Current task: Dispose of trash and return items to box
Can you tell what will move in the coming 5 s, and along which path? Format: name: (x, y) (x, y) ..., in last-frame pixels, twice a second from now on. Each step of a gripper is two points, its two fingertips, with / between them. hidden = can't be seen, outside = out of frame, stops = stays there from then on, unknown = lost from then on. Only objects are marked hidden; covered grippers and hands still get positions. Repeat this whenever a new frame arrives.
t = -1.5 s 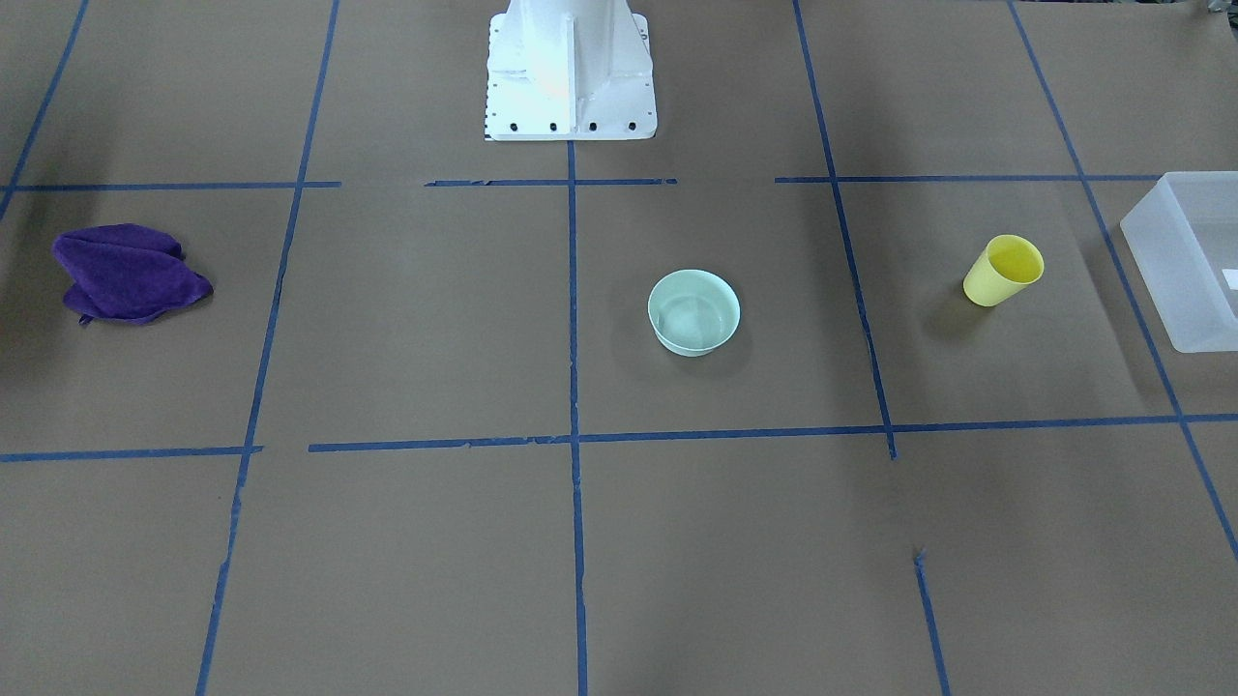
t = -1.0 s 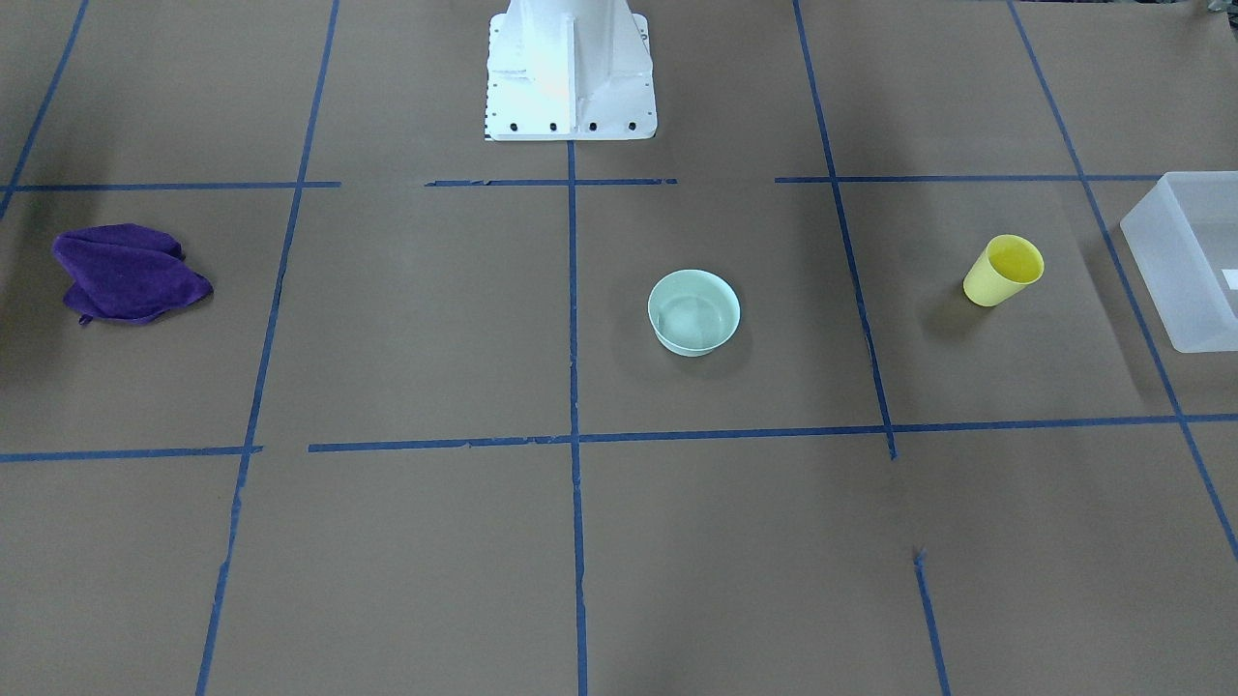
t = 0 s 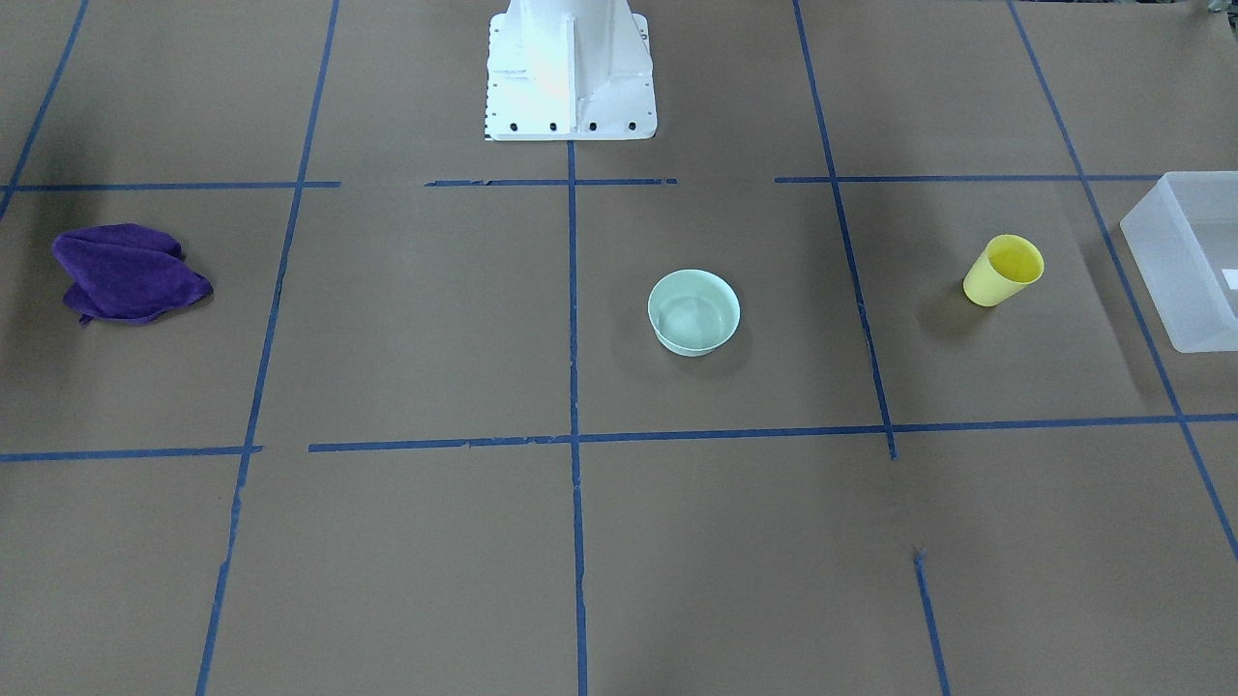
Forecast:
yellow cup: (1002, 271) (1002, 271) (1002, 271) (1002, 271) (1001, 259) (1010, 248) (1097, 240) (1184, 231) (1232, 225) (1224, 226) (1222, 232)
robot's left gripper: outside (1228, 294)/(1147, 257) (1116, 289)/(1054, 272) (1060, 279)/(1029, 272) (1041, 276)/(1039, 276) (1048, 248)/(1047, 248) (1203, 215)/(1202, 214) outside outside outside outside

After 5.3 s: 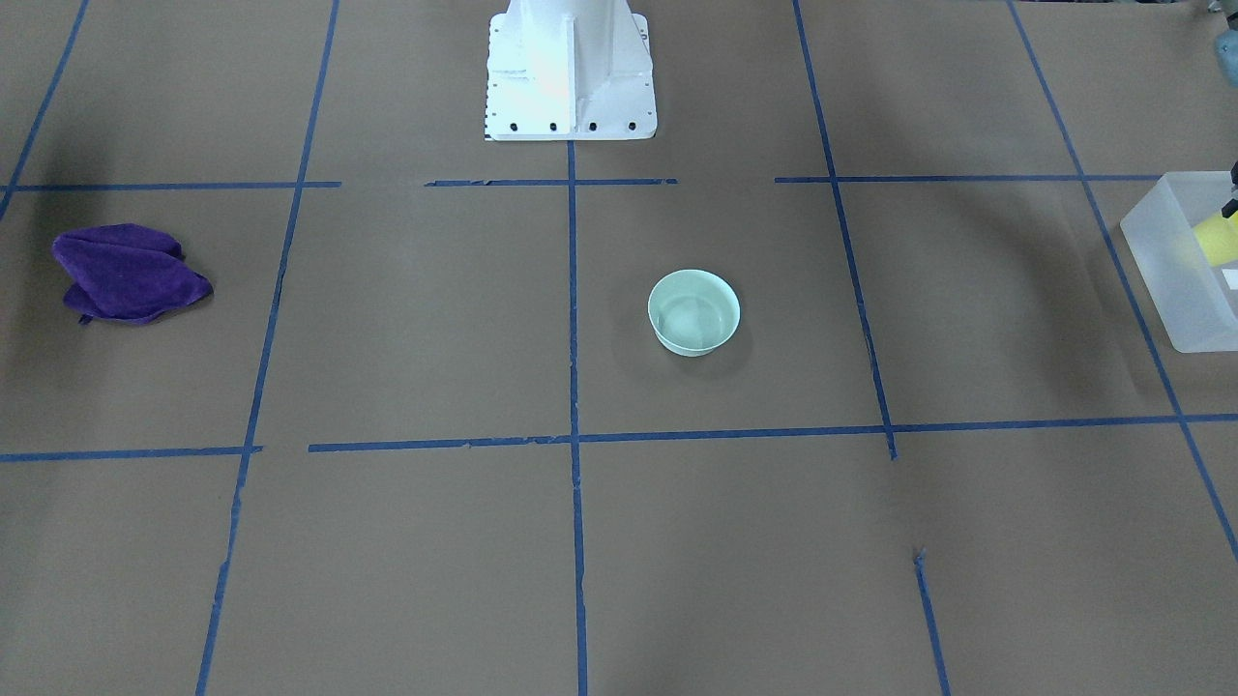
purple cloth: (128, 273) (128, 273) (128, 273) (122, 275) (100, 285) (79, 294) hidden hidden hidden hidden hidden
robot's left gripper: outside/(1224, 216) outside/(1224, 217) outside/(1233, 228) outside/(1236, 235) outside outside outside outside outside/(1221, 241) (1203, 271)/(1120, 245) (957, 271)/(888, 256)
robot's right gripper: outside outside (47, 289)/outside (105, 253)/(34, 277) (102, 263)/(79, 271) (39, 271)/(35, 272) outside outside outside outside outside

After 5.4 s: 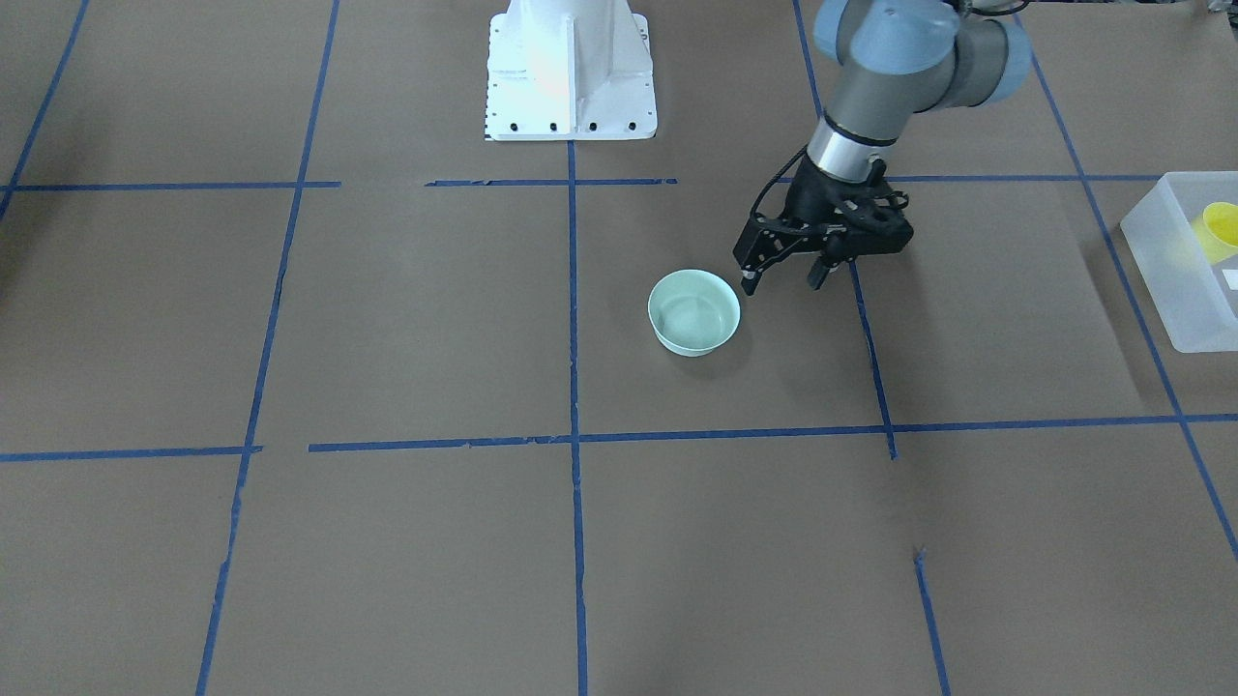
robot's left gripper: (809, 288)/(749, 293) (755, 303)/(711, 312) (725, 300)/(722, 300) (795, 287)/(793, 287) (1051, 290)/(1049, 290) outside outside outside outside outside outside

